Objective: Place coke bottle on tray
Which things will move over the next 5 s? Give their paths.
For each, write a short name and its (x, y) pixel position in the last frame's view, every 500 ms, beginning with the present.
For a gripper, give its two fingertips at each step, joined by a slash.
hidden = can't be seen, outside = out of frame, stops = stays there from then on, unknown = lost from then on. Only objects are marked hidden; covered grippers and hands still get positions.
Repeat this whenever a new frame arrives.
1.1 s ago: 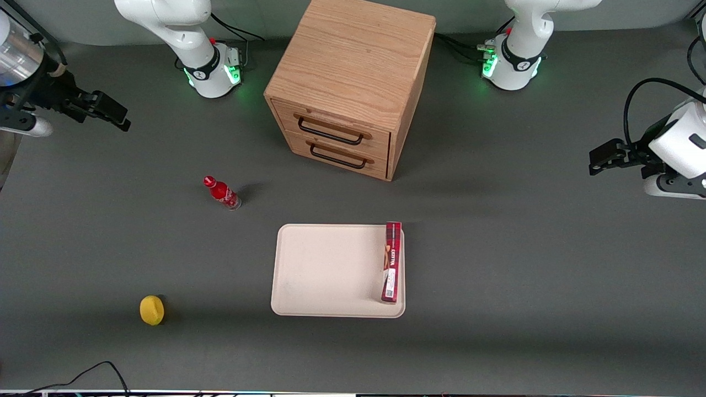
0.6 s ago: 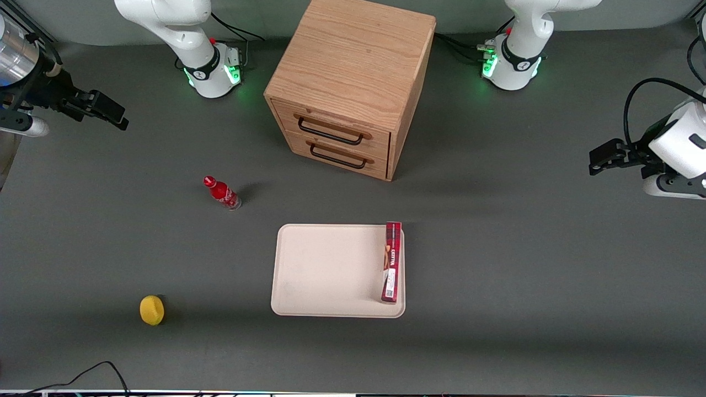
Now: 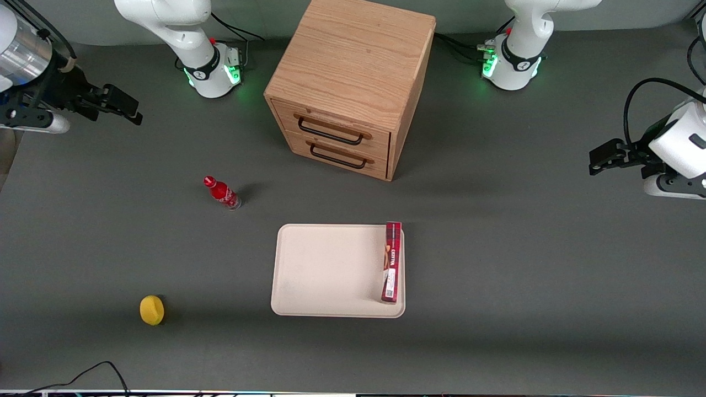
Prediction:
red coke bottle: (223, 193) (223, 193) (223, 193) (223, 193) (223, 193) (205, 186) (192, 189) (246, 241) (273, 270) (281, 281) (282, 282)
gripper: (99, 117)/(139, 121) (145, 150)/(181, 152) (183, 176)/(214, 179) (196, 184)/(223, 187) (207, 187)/(217, 188) (192, 179)/(202, 180) (154, 171)/(167, 172) (235, 240)/(246, 246) (264, 271)/(273, 278) (264, 274)/(277, 284) (226, 245)/(258, 263)

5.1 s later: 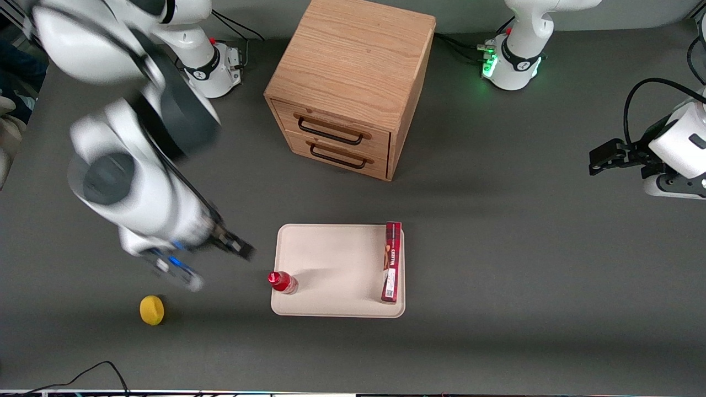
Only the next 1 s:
gripper: (210, 232)/(245, 249) (96, 103)/(141, 115) (95, 108)/(132, 117)

